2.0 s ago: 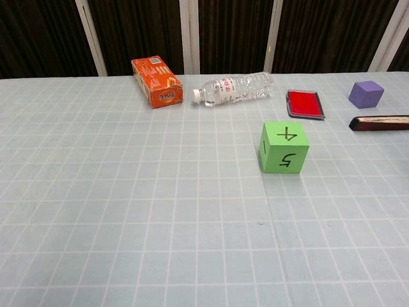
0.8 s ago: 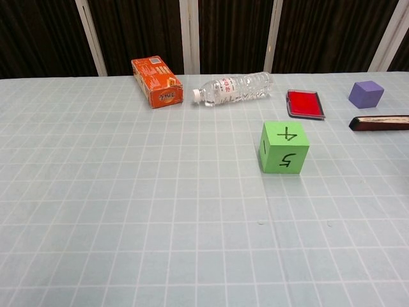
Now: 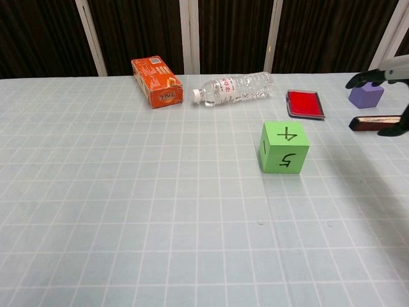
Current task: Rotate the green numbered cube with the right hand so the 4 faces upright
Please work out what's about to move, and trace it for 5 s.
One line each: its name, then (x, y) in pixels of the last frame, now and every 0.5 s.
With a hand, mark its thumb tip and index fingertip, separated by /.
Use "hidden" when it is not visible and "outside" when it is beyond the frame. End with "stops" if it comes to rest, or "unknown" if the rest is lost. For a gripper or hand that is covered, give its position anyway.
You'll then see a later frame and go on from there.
green numbered cube: (284, 148) (284, 148) (284, 148) (284, 148) (284, 148) (283, 149) (281, 153) (285, 157) (282, 164) (279, 166) (274, 172)
five-fingered robot hand: (379, 133)/(347, 87) (320, 145)/(291, 107) (311, 136)/(286, 112) (314, 114)/(291, 114) (318, 113)/(298, 120) (313, 117)/(293, 123) (309, 123)/(288, 128) (318, 127)/(297, 134) (325, 136)/(301, 143) (332, 142)/(306, 152) (330, 157)/(301, 167)

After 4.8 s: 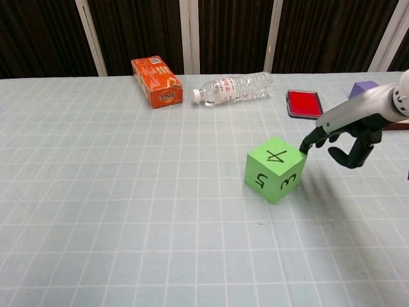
green numbered cube: (275, 169) (272, 175) (266, 180) (256, 182) (248, 183) (243, 184) (242, 179) (240, 176) (238, 172) (242, 168) (246, 166)
five-fingered robot hand: (330, 149)/(302, 157) (330, 168)/(298, 181) (324, 184)/(290, 200) (306, 190)/(273, 209) (288, 191)/(256, 214) (258, 193)/(222, 216) (239, 181)/(205, 202) (227, 179)/(194, 200) (217, 175)/(185, 194) (225, 168)/(194, 187) (252, 155)/(218, 175)

